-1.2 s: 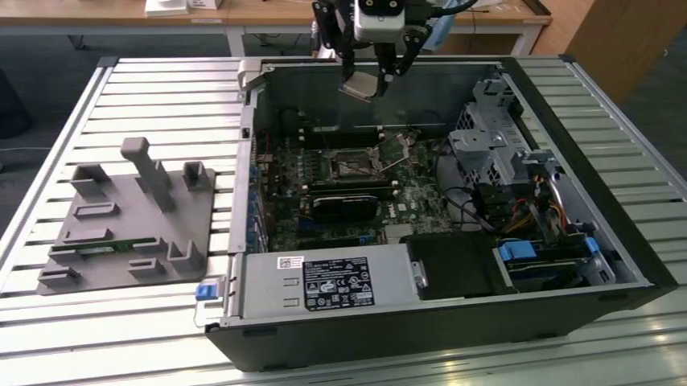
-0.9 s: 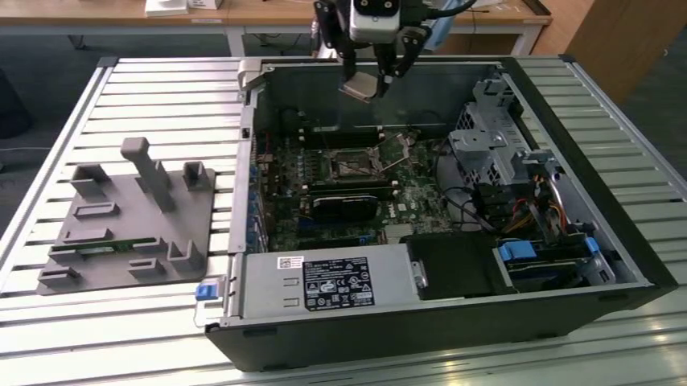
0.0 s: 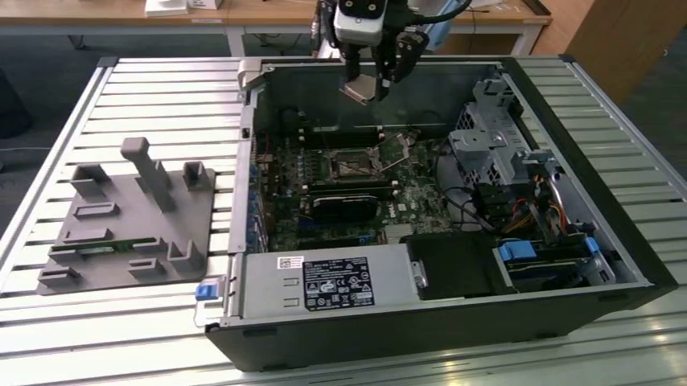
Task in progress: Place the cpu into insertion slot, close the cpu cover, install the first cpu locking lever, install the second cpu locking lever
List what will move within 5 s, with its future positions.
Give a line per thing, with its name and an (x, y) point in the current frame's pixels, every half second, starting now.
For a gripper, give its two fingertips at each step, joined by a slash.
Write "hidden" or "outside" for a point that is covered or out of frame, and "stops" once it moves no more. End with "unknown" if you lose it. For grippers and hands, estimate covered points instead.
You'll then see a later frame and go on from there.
silver CPU chip: (363, 89) (363, 92) (363, 96) (363, 100) (363, 103) (363, 106) (363, 109) (362, 112) stops
gripper: (379, 105)/(353, 90) (378, 108)/(355, 92) (378, 113)/(357, 95) (377, 117)/(358, 98) (376, 121)/(360, 101) (375, 124)/(361, 104) (373, 128)/(363, 107) (372, 132)/(364, 111) (369, 131)/(362, 110) stops

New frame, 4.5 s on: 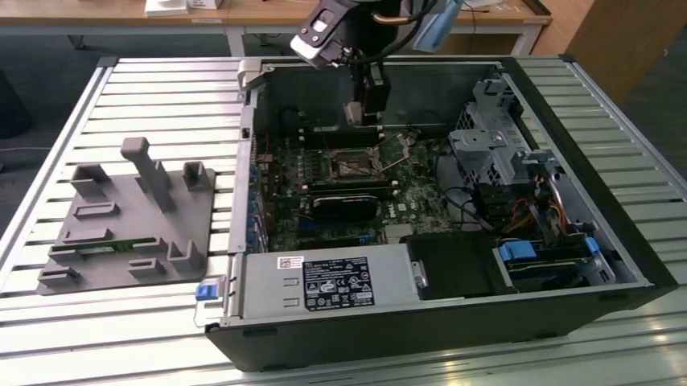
silver CPU chip: (361, 114) (360, 116) (360, 118) (359, 120) (359, 122) (358, 125) (358, 128) (358, 131) (358, 134) (357, 138) (357, 141)
gripper: (367, 131)/(361, 111) (366, 134)/(361, 114) (365, 136)/(360, 116) (364, 139)/(360, 119) (364, 141)/(359, 121) (363, 143)/(359, 124) (363, 147)/(358, 128) (363, 150)/(358, 130) (362, 152)/(357, 133) (362, 156)/(357, 137) (361, 159)/(357, 140)

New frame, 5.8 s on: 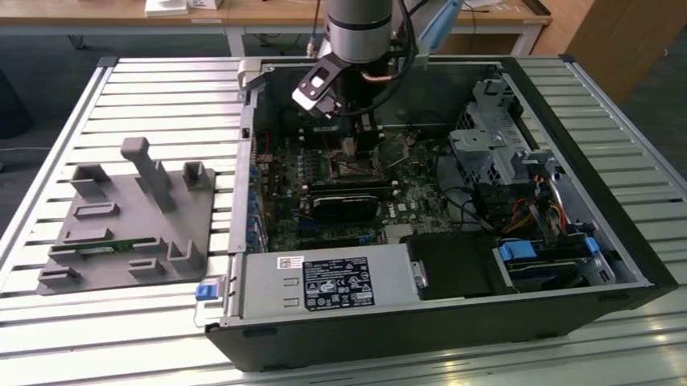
silver CPU chip: (356, 146) (356, 149) (355, 152) (355, 154) (354, 156) (354, 157) stops
gripper: (360, 165)/(356, 146) (360, 167)/(355, 148) (359, 170)/(355, 151) (358, 172)/(354, 153) (357, 173)/(353, 155) (357, 176)/(353, 157) (357, 177)/(353, 158) stops

